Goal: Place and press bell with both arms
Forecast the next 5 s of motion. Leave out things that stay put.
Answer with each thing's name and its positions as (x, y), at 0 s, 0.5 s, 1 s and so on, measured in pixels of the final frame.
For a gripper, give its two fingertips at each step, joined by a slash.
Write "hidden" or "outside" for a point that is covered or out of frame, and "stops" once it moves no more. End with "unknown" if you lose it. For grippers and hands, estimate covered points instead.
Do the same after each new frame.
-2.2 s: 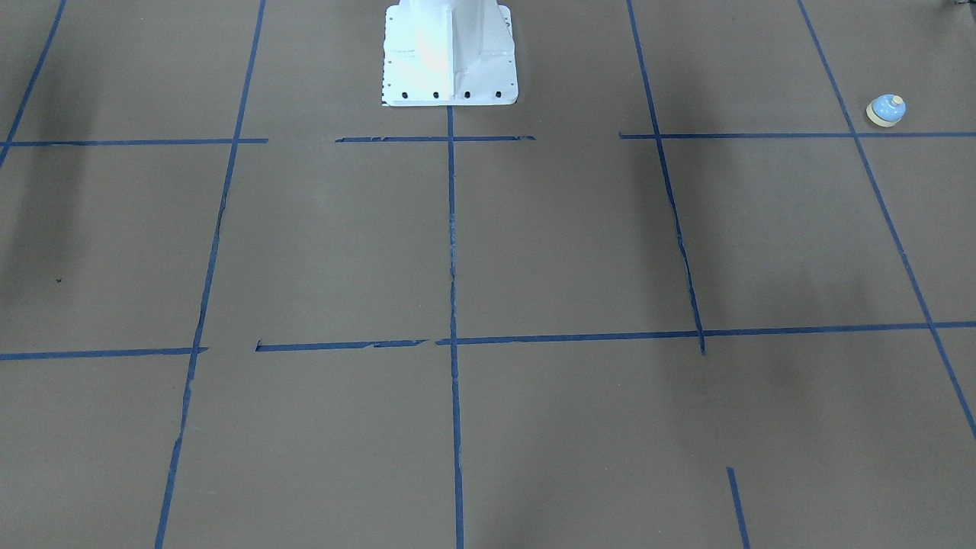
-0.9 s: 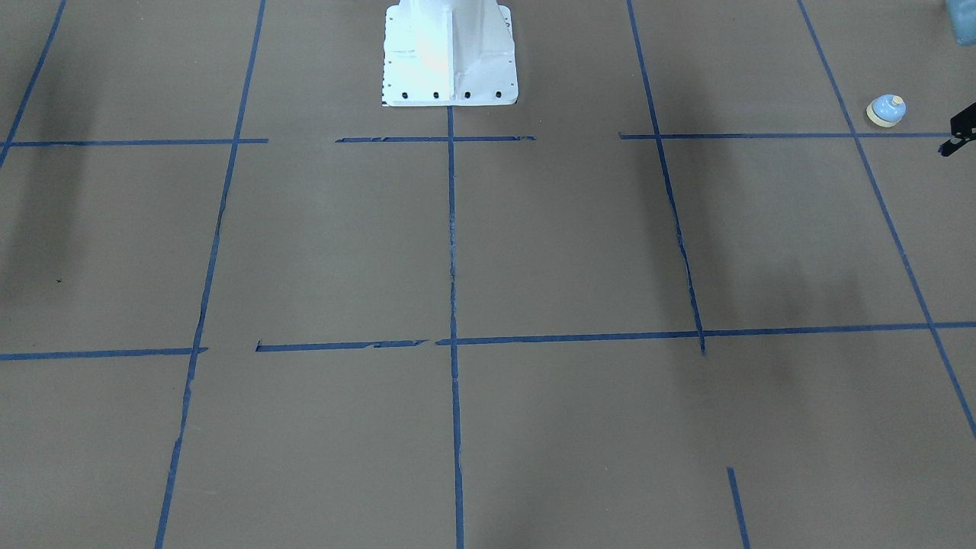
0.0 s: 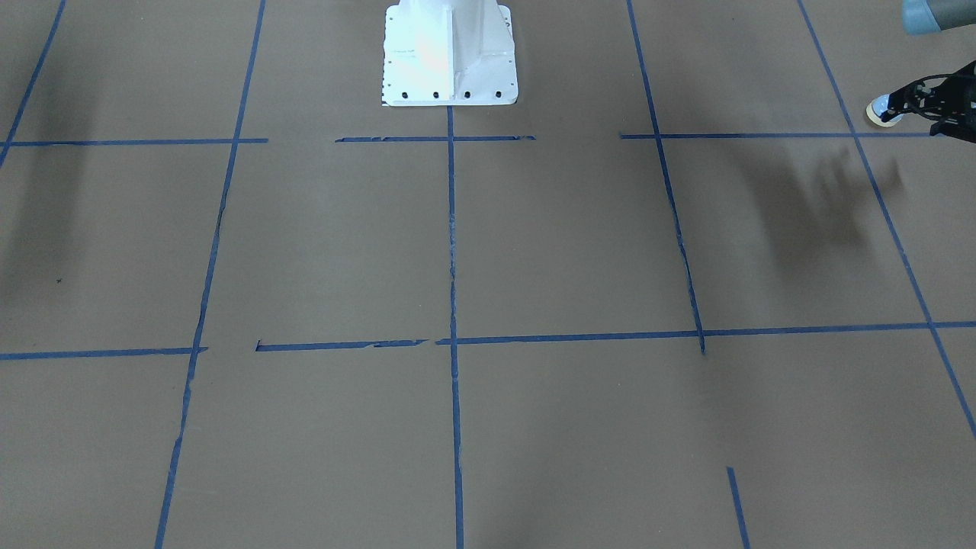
light blue call bell: (886, 110) (886, 110) (886, 110) (881, 113) (876, 117) (867, 123) (795, 170) (722, 216) (636, 264) (532, 313) (489, 331)
robot's left gripper: (930, 132)/(886, 120) (900, 123)/(857, 113) (907, 121)/(863, 112) (908, 117)/(864, 110) (899, 117)/(862, 110) (884, 131)/(852, 122) (876, 174)/(842, 168) (790, 223)/(756, 220) (637, 269)/(599, 275) (537, 316)/(500, 327) (496, 325)/(459, 336)

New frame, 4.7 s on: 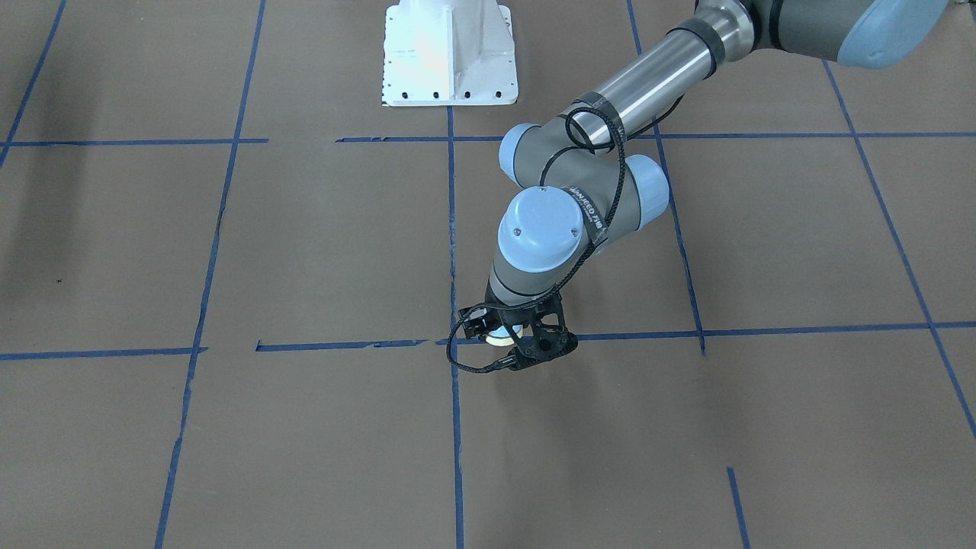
light blue call bell: (500, 328) (484, 333) (468, 337) (458, 340) (458, 340) (458, 340) (458, 340) (458, 340) (458, 340) hidden hidden
robot's left gripper: (522, 324)/(485, 335) (486, 325)/(449, 337) (479, 325)/(436, 338) (497, 328)/(443, 344) (592, 320)/(534, 328) (761, 276)/(702, 270) (958, 231)/(895, 223) outside outside stops
robot's right gripper: outside outside outside outside outside outside (71, 230)/(3, 242) (278, 227)/(214, 244) (412, 267)/(364, 277) (455, 313)/(455, 313) (462, 333)/(462, 333)

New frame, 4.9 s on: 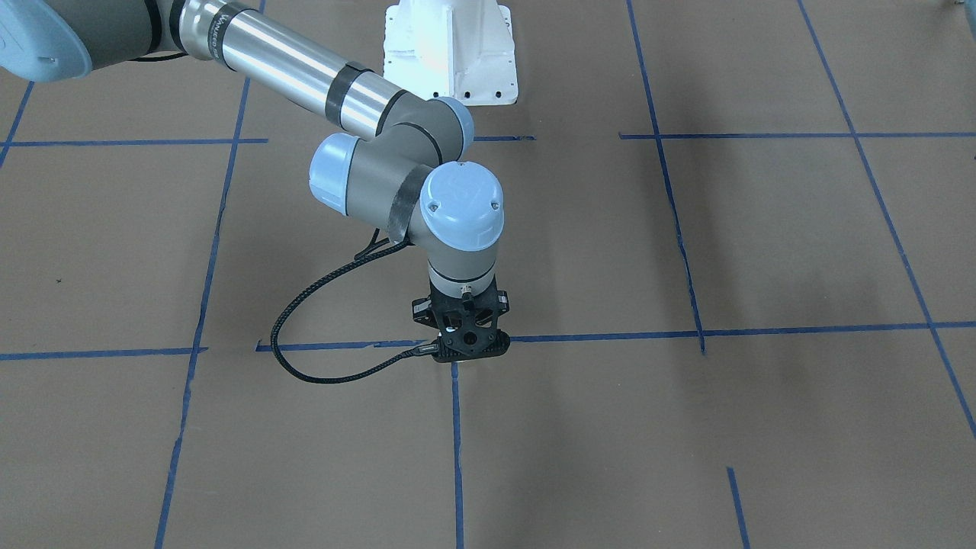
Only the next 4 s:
robot's left gripper: outside outside outside outside outside outside outside outside/(959, 151) outside/(965, 141)
robot's right gripper: (462, 333)/(462, 333) (461, 333)/(461, 333) (458, 333)/(458, 333) (461, 332)/(461, 332) (471, 334)/(471, 334) (407, 356)/(380, 361) (245, 342)/(172, 363) (52, 276)/outside outside

